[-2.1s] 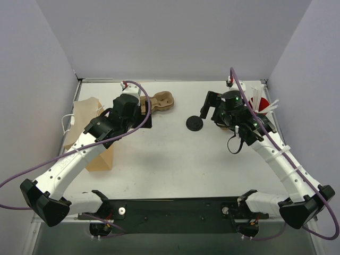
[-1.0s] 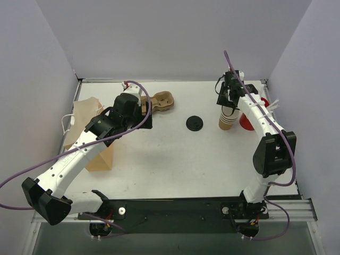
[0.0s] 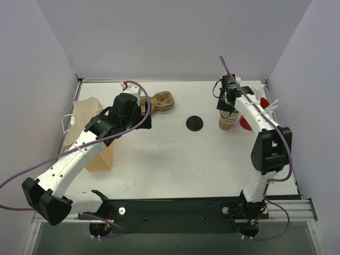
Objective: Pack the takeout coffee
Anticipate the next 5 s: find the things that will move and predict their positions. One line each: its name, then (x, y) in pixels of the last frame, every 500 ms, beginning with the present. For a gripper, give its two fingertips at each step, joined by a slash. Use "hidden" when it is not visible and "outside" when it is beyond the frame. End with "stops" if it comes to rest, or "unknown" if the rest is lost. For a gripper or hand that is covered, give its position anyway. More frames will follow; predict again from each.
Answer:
brown paper cup: (229, 117) (230, 117) (231, 111) (226, 108) (198, 125) (181, 143) stops
robot's left gripper: (130, 119)/(150, 120) (129, 118)/(149, 119) (129, 118)/(149, 119) (126, 117)/(146, 117) (121, 117)/(141, 115) (118, 121)/(138, 119) (118, 121)/(138, 120) (119, 122)/(139, 120) (122, 120)/(142, 119) stops
robot's right gripper: (221, 109)/(222, 109) (223, 110)/(223, 110) (224, 104)/(224, 104) (222, 95)/(222, 95) (185, 126)/(185, 126) (172, 138)/(172, 138) (170, 139)/(173, 138) (186, 107)/(198, 107) (190, 116)/(203, 116) (188, 117)/(202, 116) (188, 121)/(201, 120)

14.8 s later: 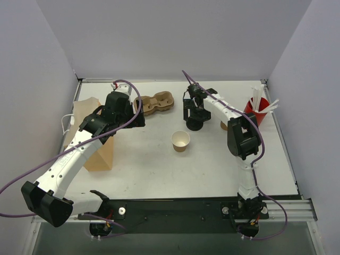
black cup lid: (194, 123) (194, 123) (194, 123) (195, 123) (195, 123) (196, 121) (197, 117) (192, 124) (186, 132) (181, 139) (180, 138)
robot's right gripper: (188, 121)/(201, 121) (188, 121)/(202, 121) (187, 122)/(202, 121) (188, 123)/(201, 122) (189, 123)/(201, 122) (189, 122)/(201, 121) (190, 117)/(202, 117) (178, 123)/(191, 121) (177, 137)/(190, 133) (175, 140)/(187, 136) (172, 138)/(185, 134)

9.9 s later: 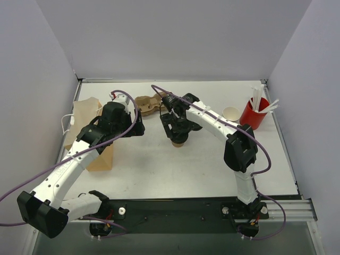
robot's left gripper: (125, 129)/(144, 128) (126, 129)/(144, 128) (129, 129)/(146, 128) (149, 131)/(158, 131) (167, 126)/(172, 126) (168, 127)/(173, 127) (169, 129)/(173, 129) stops
robot's right gripper: (172, 137)/(186, 132) (172, 135)/(186, 130) (171, 131)/(186, 127) (184, 125)/(197, 125) (184, 126)/(192, 126) (183, 127)/(189, 127) (183, 129)/(189, 129) stops

